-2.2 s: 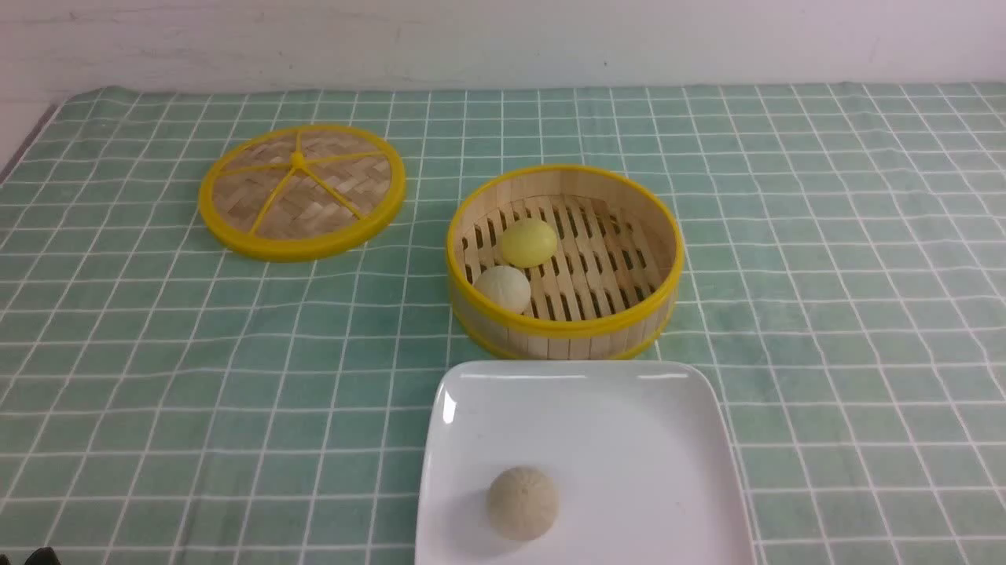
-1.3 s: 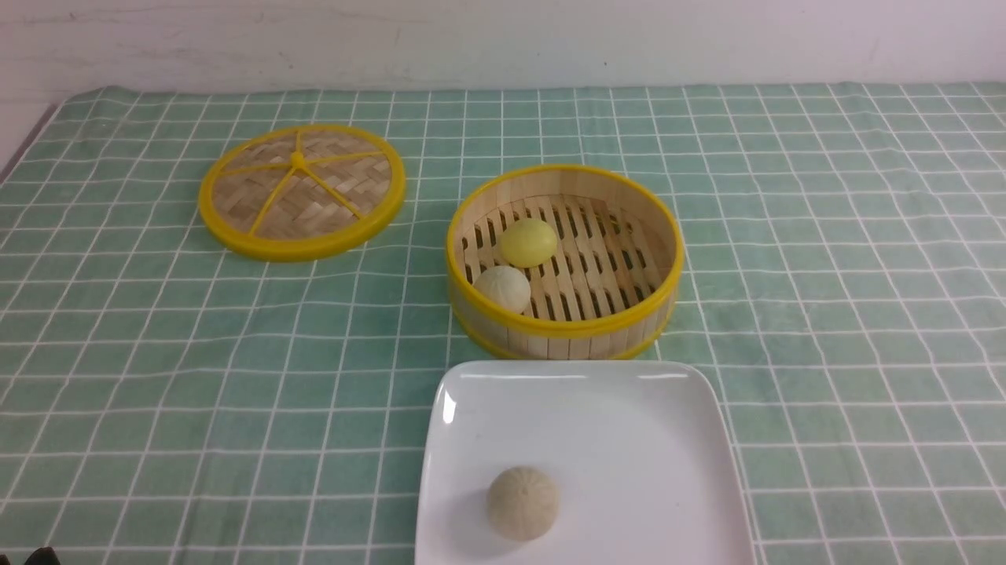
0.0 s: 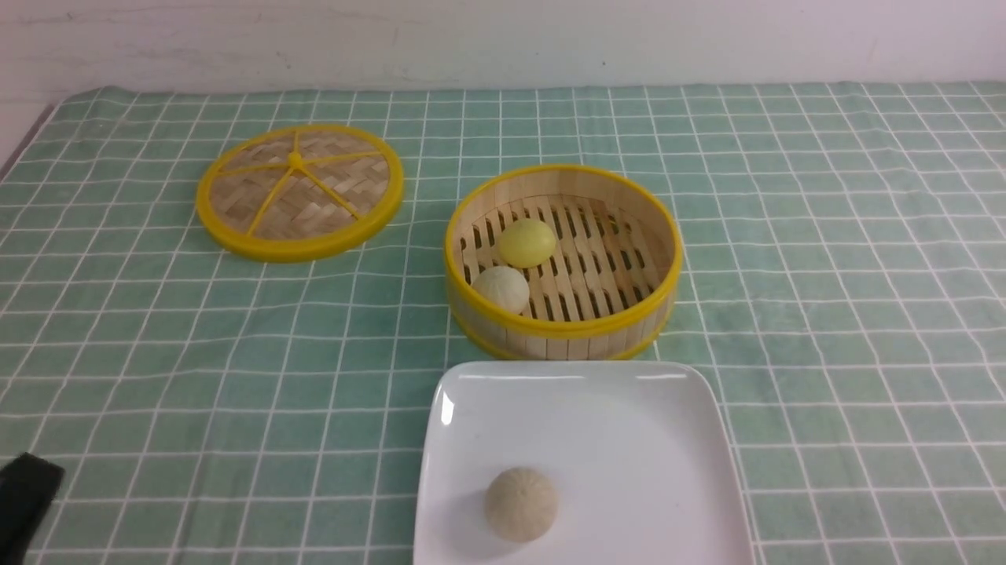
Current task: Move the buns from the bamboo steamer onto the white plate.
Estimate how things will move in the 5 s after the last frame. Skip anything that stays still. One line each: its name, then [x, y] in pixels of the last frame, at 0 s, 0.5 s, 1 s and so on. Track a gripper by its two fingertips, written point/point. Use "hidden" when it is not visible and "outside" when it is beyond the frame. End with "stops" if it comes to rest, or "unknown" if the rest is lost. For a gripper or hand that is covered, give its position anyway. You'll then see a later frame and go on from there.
white bun: [503, 290] [503, 290] [503, 290] [503, 290] [503, 290] [503, 290] [505, 257] [528, 315] [550, 404] [544, 417] [536, 411]
robot's left gripper: [40, 478]/[44, 471] [139, 544]/[139, 544] [355, 343]/[374, 341] [492, 232]/[522, 239] [467, 257]/[510, 266] [473, 256]/[521, 264] [498, 281]/[504, 282] [540, 176]/[544, 176] [580, 419]/[589, 422] [544, 386]/[600, 401] [515, 219]/[520, 221]

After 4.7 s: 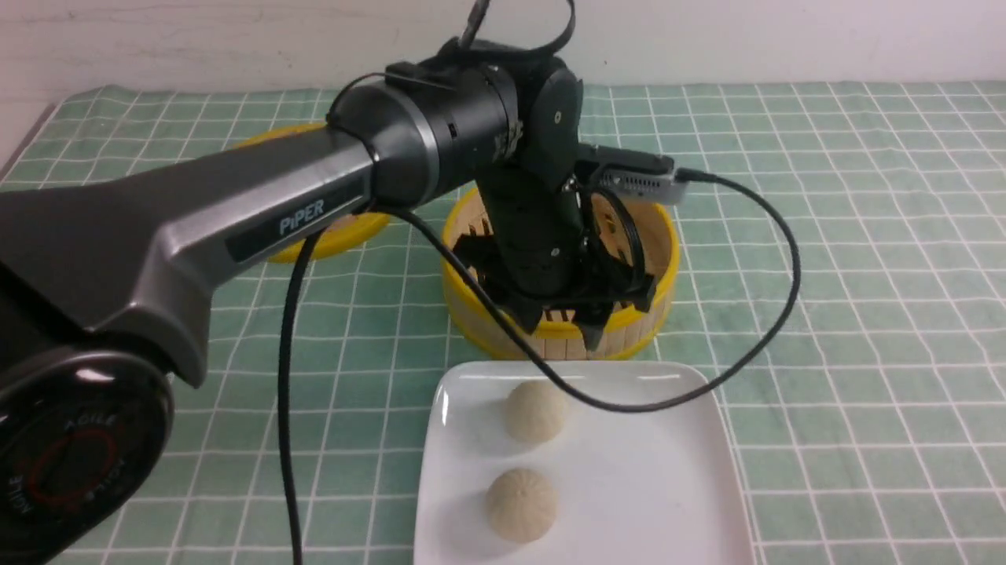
yellow bun: hidden [523, 243] [523, 243] [523, 245] [523, 246] [489, 152] [506, 438] [593, 455] [586, 464] stops
robot's left gripper: [540, 327]/[595, 342] [508, 140]/[509, 140] [512, 169]/[541, 166] [493, 218]/[539, 218] [517, 231]/[521, 231] [496, 121]/[499, 121] [516, 398]/[519, 399] [601, 423]/[606, 425] [583, 432]/[630, 443] [555, 254]/[561, 256] [309, 344]/[309, 344]

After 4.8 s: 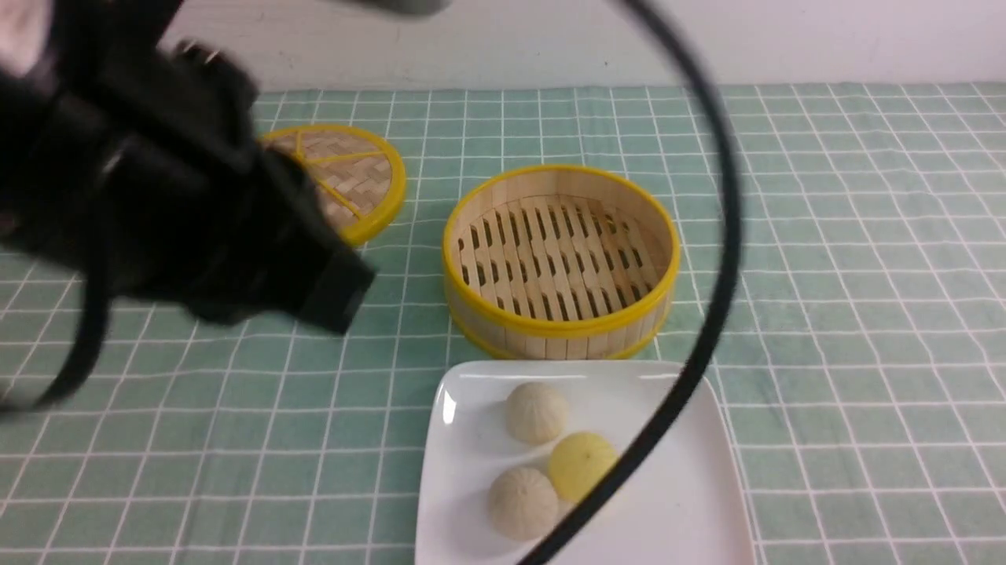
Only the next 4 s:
robot's left gripper: [351, 271]/[351, 271] [135, 324]/[136, 325] [102, 445]/[104, 447] [187, 520]/[191, 524] [1, 492]/[12, 492] outside outside outside outside

